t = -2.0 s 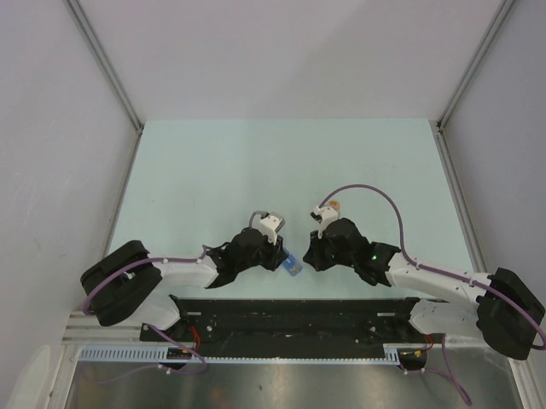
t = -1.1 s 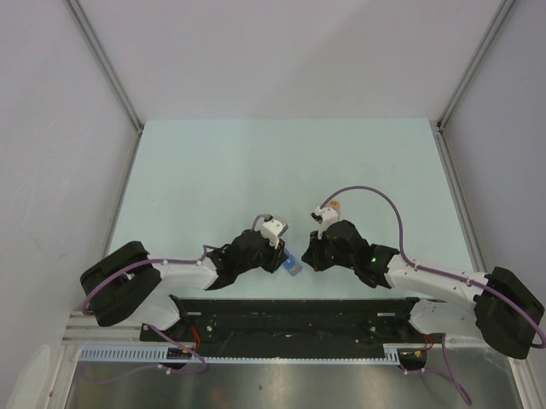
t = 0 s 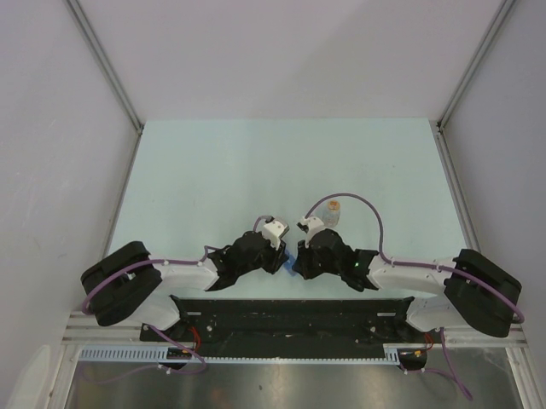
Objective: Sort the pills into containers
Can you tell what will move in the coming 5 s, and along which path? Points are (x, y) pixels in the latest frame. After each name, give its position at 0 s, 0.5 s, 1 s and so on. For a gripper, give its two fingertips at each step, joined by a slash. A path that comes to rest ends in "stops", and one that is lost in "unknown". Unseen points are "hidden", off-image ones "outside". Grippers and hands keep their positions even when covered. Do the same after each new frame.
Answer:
robot's left gripper: (283, 253)/(289, 257) (283, 253)/(289, 257) (283, 253)/(289, 257) (283, 253)/(289, 257) (284, 253)/(289, 257) (284, 253)/(289, 257) (277, 246)/(286, 253) (260, 238)/(275, 246) (252, 250)/(268, 256) (247, 246)/(265, 249) (244, 246)/(263, 245)
robot's right gripper: (293, 267)/(293, 267) (291, 267)/(291, 267) (290, 268)/(290, 268) (292, 269)/(292, 269) (294, 275)/(294, 275) (303, 273)/(303, 273) (305, 266)/(317, 259) (296, 268)/(311, 253) (291, 272)/(304, 255) (293, 270)/(303, 258) (295, 266)/(302, 258)

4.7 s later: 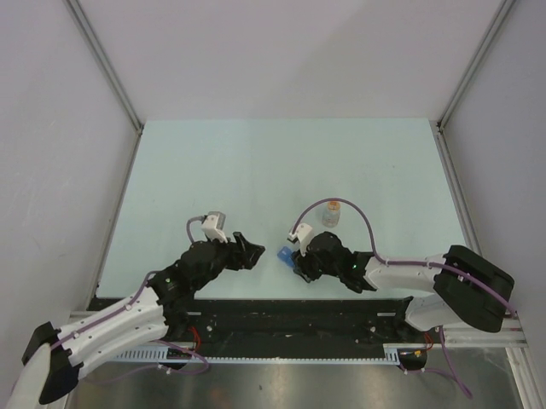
blue pill organizer: (291, 258) (288, 255) (288, 256) (287, 255) (287, 254) (287, 253) (285, 251) (283, 245) (284, 239) (286, 236) (287, 235)
robot's left gripper: (244, 245)/(263, 246) (255, 246)/(272, 245) (273, 249)/(282, 248) (277, 248)/(283, 248) (279, 247)/(282, 246) (278, 251)/(282, 250) (278, 249)/(281, 249) (274, 236)/(276, 235) (275, 230)/(277, 229) stops
robot's right gripper: (295, 269)/(302, 260) (293, 267)/(300, 258) (291, 268)/(297, 258) (290, 265)/(296, 255) (290, 265)/(296, 255) (288, 267)/(297, 250) (294, 254)/(306, 239) (293, 242)/(304, 238) (293, 242)/(299, 242) stops

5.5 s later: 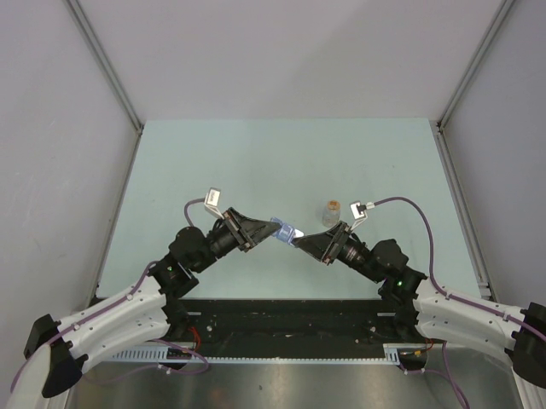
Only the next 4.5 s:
blue pill organizer: (286, 232) (286, 238) (286, 247) (287, 254) (291, 253) stops
robot's left gripper: (278, 226)/(280, 225) (277, 226)/(279, 225) (278, 239)/(281, 239) (283, 247)/(287, 247) (287, 240)/(298, 242) (284, 242)/(299, 244) (280, 244)/(296, 246) (267, 238)/(287, 241) (250, 222)/(276, 226) (236, 232)/(262, 235)
robot's right gripper: (293, 240)/(295, 240) (297, 240)/(301, 238) (325, 229)/(338, 225) (334, 237)/(349, 233) (337, 241)/(353, 237) (336, 242)/(352, 237) (339, 243)/(356, 240) (342, 244)/(358, 241) (342, 242)/(362, 239) (340, 239)/(365, 237)

